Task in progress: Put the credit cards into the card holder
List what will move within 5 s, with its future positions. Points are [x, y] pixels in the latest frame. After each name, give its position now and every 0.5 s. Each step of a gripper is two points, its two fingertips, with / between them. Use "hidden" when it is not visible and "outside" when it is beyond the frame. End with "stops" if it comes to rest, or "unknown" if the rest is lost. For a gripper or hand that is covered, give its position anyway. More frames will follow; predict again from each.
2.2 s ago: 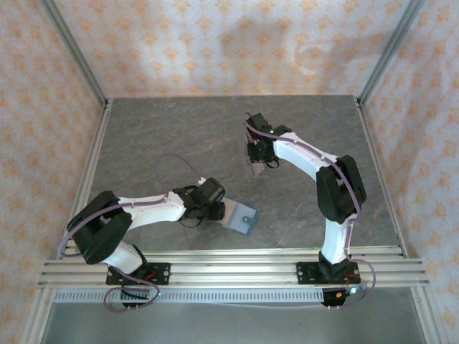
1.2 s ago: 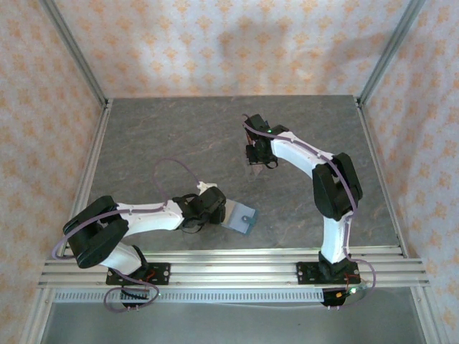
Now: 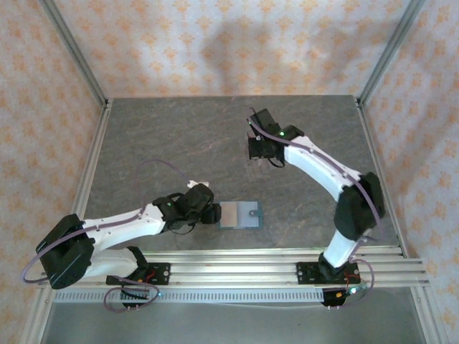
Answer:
pale pink credit card: [250, 152] [252, 191] [248, 195] [244, 200] [240, 203] [241, 205] [240, 210] [239, 212] [237, 213] [234, 214] [232, 214]
robot's right gripper: [259, 149]/[259, 149] [256, 191]/[256, 191] [248, 195]/[248, 195] [246, 198]/[246, 198] [243, 200]/[243, 200] [245, 204]/[245, 204] [245, 209]/[245, 209] [243, 210]/[243, 210] [242, 213]/[242, 213] [241, 213]/[241, 213] [236, 211]/[236, 211]

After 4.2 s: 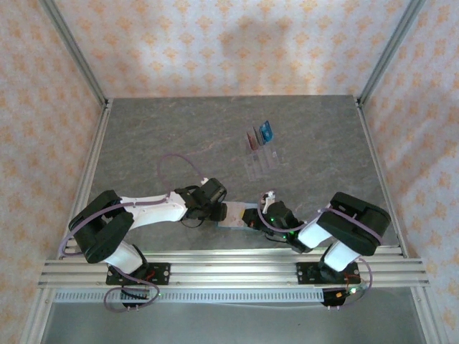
pale pink credit card: [236, 214] [233, 214] [231, 214] [229, 214] [229, 214] [229, 213] [226, 213] stops
robot's left gripper: [212, 211]/[223, 213] [212, 211]/[222, 213] [212, 211]/[222, 213] [211, 209]/[222, 210] [215, 208]/[219, 208] [217, 212]/[220, 212] [217, 212]/[219, 212] [214, 212]/[217, 212] [209, 207]/[212, 207] [209, 212]/[211, 212] [208, 212]/[211, 211]
robot's right gripper: [242, 213]/[242, 213] [239, 212]/[239, 212] [234, 211]/[235, 211] [235, 211]/[240, 212] [238, 208]/[238, 208] [239, 212]/[239, 212] [235, 211]/[235, 211] [233, 209]/[233, 209] [233, 210]/[233, 210] [226, 206]/[227, 206] [239, 197]/[247, 197]

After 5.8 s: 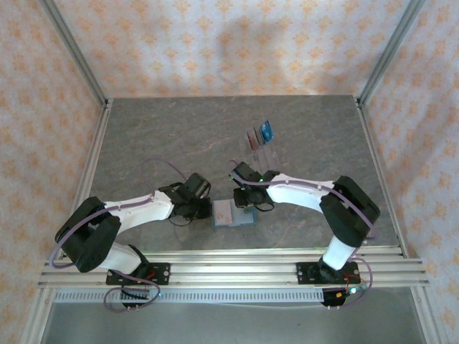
robot's right gripper: [240, 200]/[247, 199] [238, 202]/[246, 200] [242, 201]/[242, 201] [239, 203]/[244, 202] [237, 201]/[245, 199] [239, 204]/[246, 202] [240, 203]/[242, 203] [243, 202]/[243, 202] [230, 201]/[235, 200] [217, 203]/[228, 204] [222, 196]/[235, 198]

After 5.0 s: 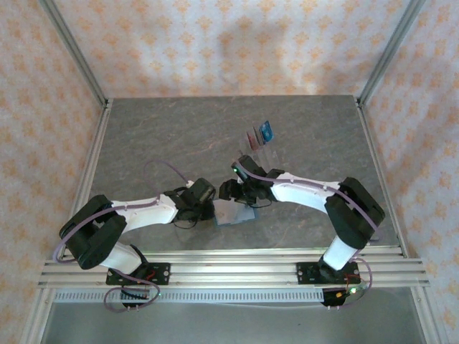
robot's left gripper: [209, 214]/[212, 213] [209, 213]/[212, 213] [209, 214]/[212, 213] [209, 214]/[212, 213] [209, 213]/[212, 213] [203, 218]/[209, 217] [199, 213]/[213, 211] [205, 208]/[220, 207] stops
robot's right gripper: [222, 196]/[235, 198] [222, 201]/[234, 204] [230, 209]/[243, 213] [226, 199]/[237, 202] [219, 201]/[228, 203] [211, 201]/[222, 205] [227, 163]/[239, 166] [267, 128]/[276, 130] [267, 129]/[272, 130] [267, 129]/[270, 130] [267, 129]/[267, 129]

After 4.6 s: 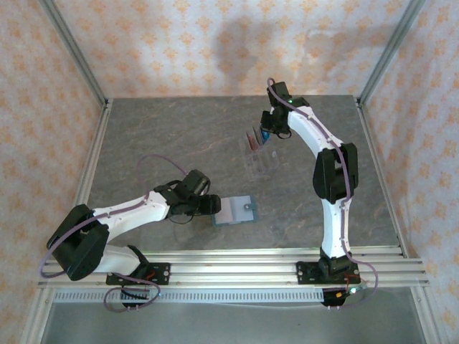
blue credit card: [265, 132] hidden hidden [249, 178] [241, 187] [234, 196] [233, 199] [233, 201] [234, 205] [231, 208] [226, 209]
robot's right gripper: [267, 129]/[269, 130] [267, 129]/[267, 129] [264, 117]/[264, 117] [258, 164]/[258, 164] [245, 187]/[245, 187] [239, 193]/[239, 193] [239, 199]/[239, 199] [238, 201]/[238, 201] [240, 205]/[240, 205] [236, 210]/[236, 210] [231, 208]/[231, 208]

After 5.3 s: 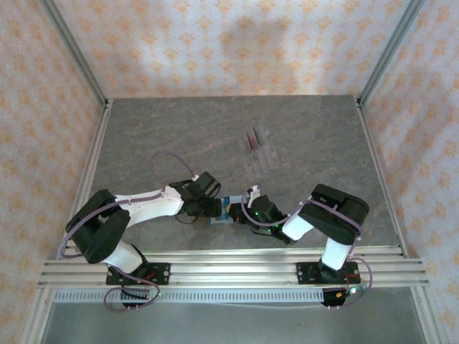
robot's left gripper: [201, 209]/[217, 210] [203, 204]/[213, 203] [207, 206]/[209, 206] [202, 212]/[203, 212] stops
robot's right gripper: [228, 208]/[228, 208] [226, 208]/[226, 208] [226, 210]/[226, 210] [224, 210]/[224, 210] [222, 208]/[222, 208] [220, 208]/[222, 208] [221, 208]/[227, 208] [222, 204]/[224, 204] [224, 205]/[226, 205] [221, 205]/[224, 205] [224, 194]/[231, 194]

